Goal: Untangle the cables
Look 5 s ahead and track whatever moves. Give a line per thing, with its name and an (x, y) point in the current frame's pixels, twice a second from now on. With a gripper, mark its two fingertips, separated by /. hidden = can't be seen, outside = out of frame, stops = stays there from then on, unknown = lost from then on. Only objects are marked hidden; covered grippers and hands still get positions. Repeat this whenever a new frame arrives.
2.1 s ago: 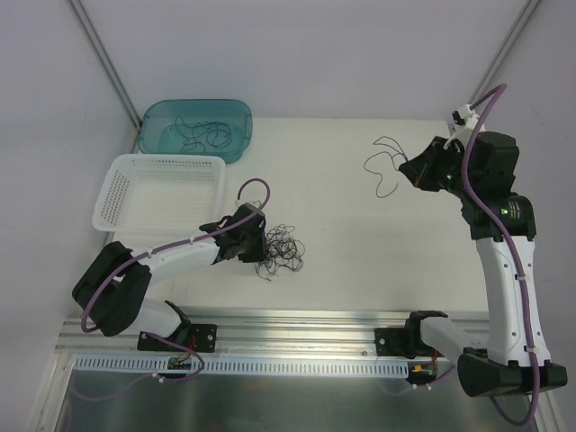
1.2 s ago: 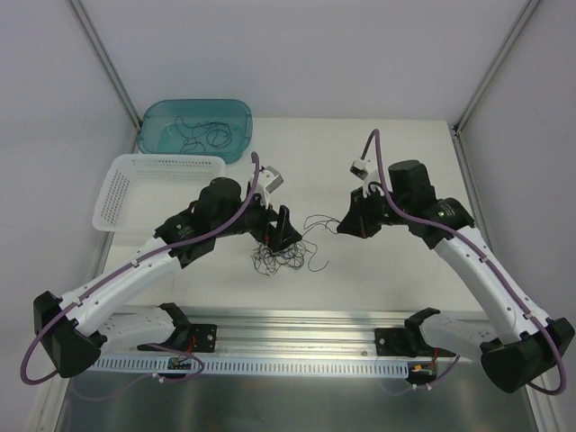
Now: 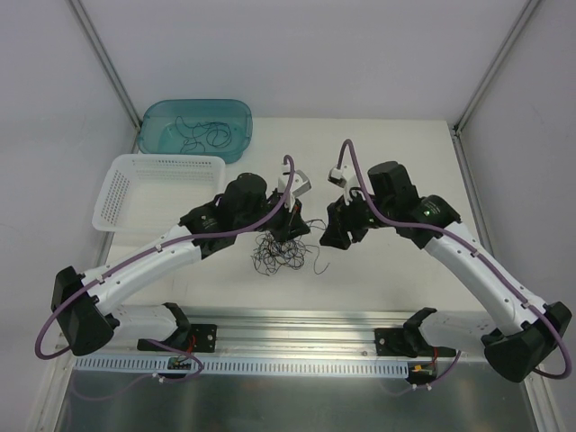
tangled bundle of black cables: (280, 249) (280, 249) (280, 249) (280, 249) (280, 249) (280, 249) (283, 245) (304, 231) (313, 231) (312, 230) (320, 226)
thin black cable: (316, 241) (282, 179) (229, 136) (210, 135) stops
thin black cable: (280, 250) (280, 250) (280, 250) (280, 250) (280, 250) (280, 250) (283, 246) (303, 233) (314, 234) (311, 235) (318, 232)
thin dark brown cable: (280, 249) (280, 249) (280, 249) (280, 249) (280, 249) (280, 249) (283, 245) (304, 231) (313, 231) (312, 230) (321, 226)
long thin black cable: (280, 249) (280, 249) (280, 249) (280, 249) (280, 249) (280, 249) (283, 245) (304, 231) (313, 231) (312, 230) (320, 226)
robot's left gripper: (310, 228)/(310, 229) (281, 164)/(282, 164) (213, 104)/(214, 103) (190, 116)/(214, 106) (234, 168)/(261, 167) (245, 250)/(271, 250) (246, 257)/(270, 256) (246, 247)/(271, 245) (248, 247)/(273, 247) (271, 258)/(295, 263) (292, 250)/(313, 259)
robot's right gripper: (321, 241)/(331, 230) (333, 246)/(354, 225) (335, 255)/(357, 237) (331, 255)/(353, 239) (318, 253)/(341, 244) (298, 255)/(318, 251) (297, 256)/(300, 255) (319, 216)/(319, 216) (322, 234)/(322, 234) (326, 218)/(326, 218) (332, 231)/(332, 231)

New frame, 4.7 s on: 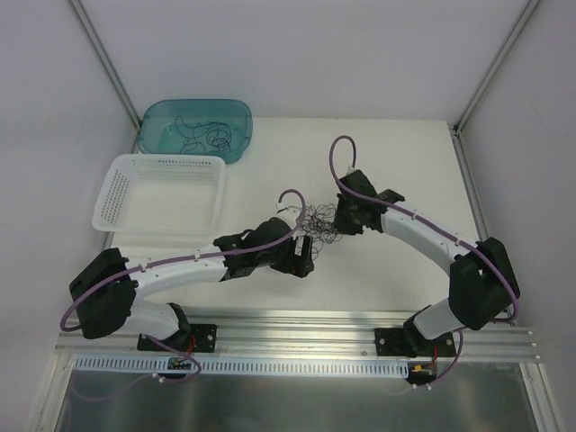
tangled bundle of black cables: (319, 225) (321, 227) (325, 228) (349, 224) (368, 225) (368, 228) (370, 231) (368, 235) stops
thin black cable: (317, 231) (318, 233) (321, 235) (315, 224) (289, 200) (253, 193) (200, 204) (245, 171) (237, 122) (211, 67) (204, 79)
thin dark brown cable: (320, 225) (322, 226) (328, 227) (351, 225) (370, 227) (370, 230) (372, 233) (370, 237) stops
long thin black cable: (319, 225) (321, 227) (325, 228) (348, 224) (366, 225) (367, 227) (368, 230) stops
robot's left gripper: (289, 257)/(313, 266) (300, 249)/(314, 256) (305, 254)/(306, 255) (273, 211)/(273, 211) (220, 158)/(221, 158) (187, 136)/(188, 136) (189, 155)/(190, 155) (221, 140)/(223, 140) (218, 71)/(219, 71) (192, 21)/(193, 21) (180, 65)/(183, 64)
robot's right gripper: (334, 230)/(334, 230) (330, 230)/(330, 230) (336, 231)/(336, 231) (377, 235)/(377, 235) (387, 244)/(387, 244) (386, 249)/(386, 249) (387, 250)/(387, 250) (364, 228)/(388, 238) (364, 234)/(391, 239) (363, 241)/(389, 243) (360, 247)/(387, 248)

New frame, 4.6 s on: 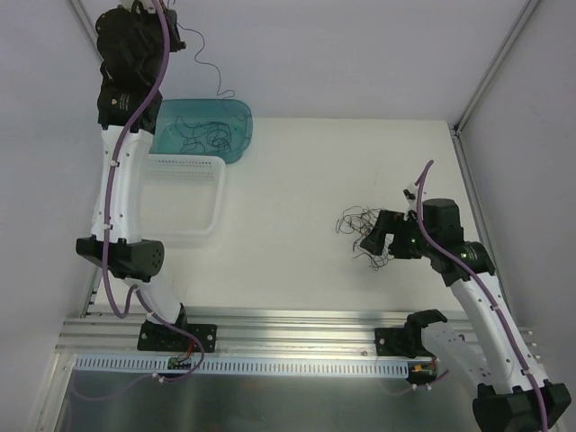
tangled bundle of black cables: (368, 236) (368, 236) (368, 236) (367, 236) (358, 235) (349, 235) (343, 235) (341, 235) (333, 235) (314, 231) (298, 232)
thin black cable: (206, 58) (203, 86) (200, 114) (197, 137) stops
thin dark brown cable: (370, 239) (370, 239) (370, 239) (369, 238) (364, 238) (359, 238) (356, 238) (355, 238) (354, 234) (361, 211) (386, 189)
long thin black cable: (366, 234) (366, 234) (366, 234) (365, 234) (356, 234) (347, 234) (341, 234) (340, 235) (332, 235) (314, 231) (298, 232)
robot's left gripper: (173, 11)/(174, 11) (178, 91)/(197, 89) (184, 121)/(215, 115) (235, 205)/(262, 208) (238, 231)/(264, 232) (268, 232)/(295, 236) (311, 228)/(340, 236) (318, 231)/(347, 237) (322, 236)/(337, 238) (299, 236)/(299, 236) (281, 238)/(281, 238)
robot's right gripper: (362, 244)/(389, 246) (360, 247)/(386, 249) (362, 245)/(388, 249) (336, 247)/(359, 247) (291, 254)/(313, 247) (352, 222)/(369, 223) (376, 235)/(386, 239) (373, 241)/(375, 241) (368, 237)/(368, 237) (397, 195)/(397, 195) (438, 163)/(438, 163)

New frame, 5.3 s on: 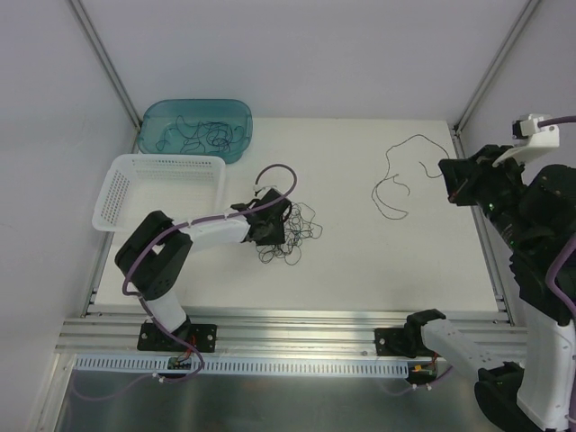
thin dark brown cable: (402, 175) (358, 220) (325, 241) (321, 238) (296, 221) (222, 178) (173, 210) (178, 208) stops
robot's left gripper: (272, 241)/(281, 241) (272, 222)/(302, 226) (296, 211)/(320, 227) (314, 215)/(315, 215) (296, 189)/(296, 189) (188, 148)/(189, 147) (139, 191)/(159, 173) (200, 200)/(226, 190) (249, 227)/(277, 227) (252, 239)/(281, 239) (263, 241)/(280, 240)
robot's right gripper: (443, 159)/(443, 159) (382, 199)/(382, 199) (352, 211)/(352, 211) (339, 215)/(339, 215) (333, 228)/(353, 211) (337, 237)/(358, 221) (334, 240)/(356, 225) (323, 235)/(346, 231) (305, 236)/(317, 236) (301, 233)/(306, 233) (306, 238)/(306, 238)

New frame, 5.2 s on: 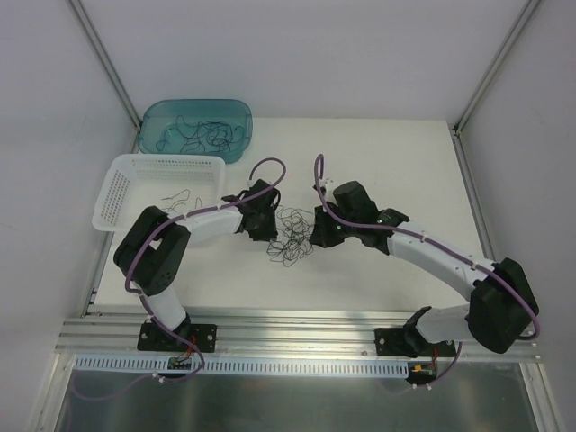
tangled bundle of black cables: (292, 236) (313, 237) (319, 241) (319, 239) (319, 234) (318, 233) (318, 233) (319, 234) (319, 234) (315, 235) (338, 233)
long thin black cable: (291, 234) (310, 236) (314, 240) (313, 236) (313, 230) (313, 228) (311, 228) (309, 228) (308, 228) (301, 228) (299, 218)
robot's left gripper: (270, 239)/(276, 238) (281, 236)/(282, 235) (278, 242)/(279, 241) (270, 233)/(271, 233) (307, 208)/(315, 208) (276, 220)/(297, 223) (278, 228)/(290, 230) (285, 222)/(291, 222) (284, 226)/(285, 226) (277, 223)/(278, 223) (254, 201)/(255, 201)
robot's right gripper: (311, 240)/(311, 240) (348, 216)/(348, 216) (398, 197)/(398, 197) (394, 227)/(394, 227) (364, 239)/(386, 240) (349, 238)/(373, 236) (337, 243)/(360, 240) (331, 242)/(353, 238) (311, 229)/(335, 225) (300, 233)/(322, 231) (332, 234)/(332, 234)

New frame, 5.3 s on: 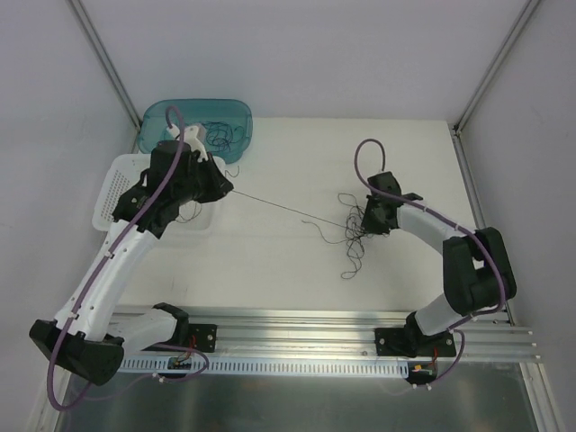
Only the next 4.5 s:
tangled bundle of black cables: (357, 231) (386, 231) (393, 236) (390, 239) (386, 242) stops
long thin black cable: (299, 211) (272, 175) (263, 195) (288, 203) (314, 211) (316, 213) (316, 214) (308, 210) (289, 196) (278, 176)
robot's left gripper: (230, 184)/(231, 184) (167, 127)/(168, 127) (142, 111)/(143, 110) (239, 187)/(243, 187) (288, 217)/(315, 222) (325, 215)/(344, 219) (339, 218)/(340, 218) (322, 215)/(323, 216) (298, 191)/(299, 192) (264, 144)/(265, 144)
robot's right gripper: (366, 230)/(366, 230) (396, 237)/(397, 237) (401, 240)/(403, 241) (385, 236)/(400, 241) (375, 228)/(403, 237) (377, 230)/(405, 241) (372, 233)/(400, 244) (366, 239)/(393, 250) (381, 244)/(391, 249) (380, 240)/(407, 252)

